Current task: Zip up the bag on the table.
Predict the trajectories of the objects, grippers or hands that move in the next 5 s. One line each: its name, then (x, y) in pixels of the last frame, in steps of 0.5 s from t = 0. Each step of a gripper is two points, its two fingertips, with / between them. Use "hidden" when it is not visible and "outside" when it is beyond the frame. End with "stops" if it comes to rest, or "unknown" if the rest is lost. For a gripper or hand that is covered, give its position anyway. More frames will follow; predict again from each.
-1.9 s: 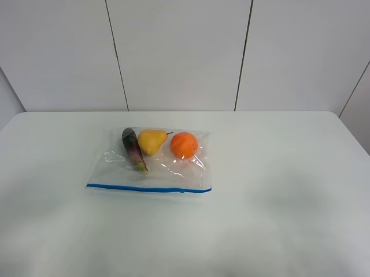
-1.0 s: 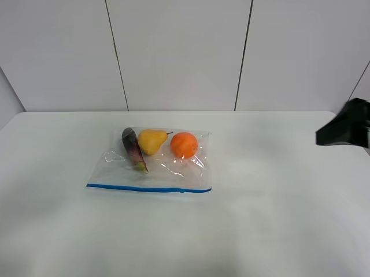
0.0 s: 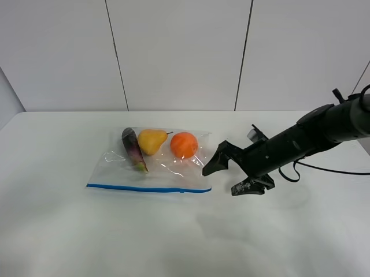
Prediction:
clear zip bag with blue zipper: (154, 161) (154, 161) (154, 161) (154, 161) (154, 161) (153, 161) (152, 160) (146, 147) (143, 141) stops
purple eggplant: (134, 149) (134, 149) (134, 149) (134, 149) (134, 149) (134, 149) (133, 148) (131, 141) stops
round orange: (184, 145) (184, 145) (184, 145) (184, 145) (184, 145) (184, 146) (183, 146) (179, 142) stops
right gripper: (203, 174)/(232, 193) (188, 179)/(212, 200) (189, 188)/(204, 199) (195, 188)/(205, 195) (196, 188)/(203, 193) (197, 189)/(200, 192) (194, 188)/(196, 190) (185, 161)/(186, 164) (181, 150)/(182, 152) (183, 147)/(184, 149) (184, 145)/(185, 148)

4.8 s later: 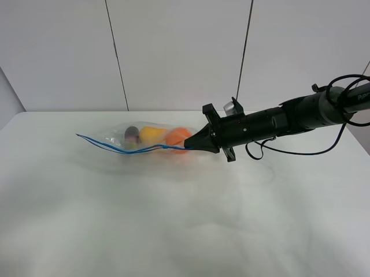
left gripper: outside outside (50, 105)/(36, 72) (96, 126)/(85, 95) (150, 153)/(142, 124) (174, 163)/(168, 138) (172, 155)/(169, 143) (169, 150)/(168, 146) (164, 146)/(164, 144) (148, 137)/(147, 135) (127, 126)/(126, 124)

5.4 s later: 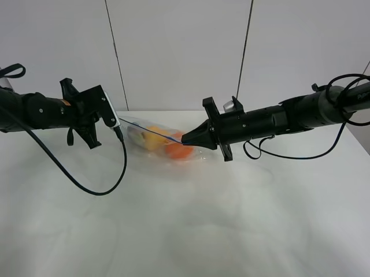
left gripper: (110, 117)/(109, 114) (100, 112)/(99, 109) (95, 109)/(95, 107) (95, 110)/(94, 106) (88, 116)/(82, 102) (67, 119)/(55, 98) (59, 108)/(39, 95) (66, 111)/(33, 109) (59, 144)/(17, 149) (50, 168)/(11, 170) (27, 193)/(0, 195)

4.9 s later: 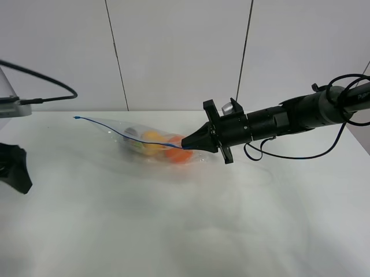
clear zip bag with blue zipper: (146, 143) (146, 143) (146, 143) (144, 144) (140, 151) (138, 174) stops
purple eggplant: (134, 141) (134, 141) (134, 141) (133, 142) (131, 146) (126, 154) stops
yellow pear: (153, 143) (153, 143) (153, 143) (152, 144) (152, 147) (146, 150) stops
round orange: (179, 149) (179, 149) (179, 149) (179, 150) (178, 153) (175, 160) stops
right gripper: (182, 145)/(182, 148) (182, 145)/(182, 148) (182, 145)/(182, 148) (180, 145)/(185, 152) (177, 144)/(194, 167) (217, 139)/(250, 141) (249, 132)/(285, 131) (282, 135)/(323, 132) (319, 173)/(362, 171) (354, 224)/(369, 225) outside

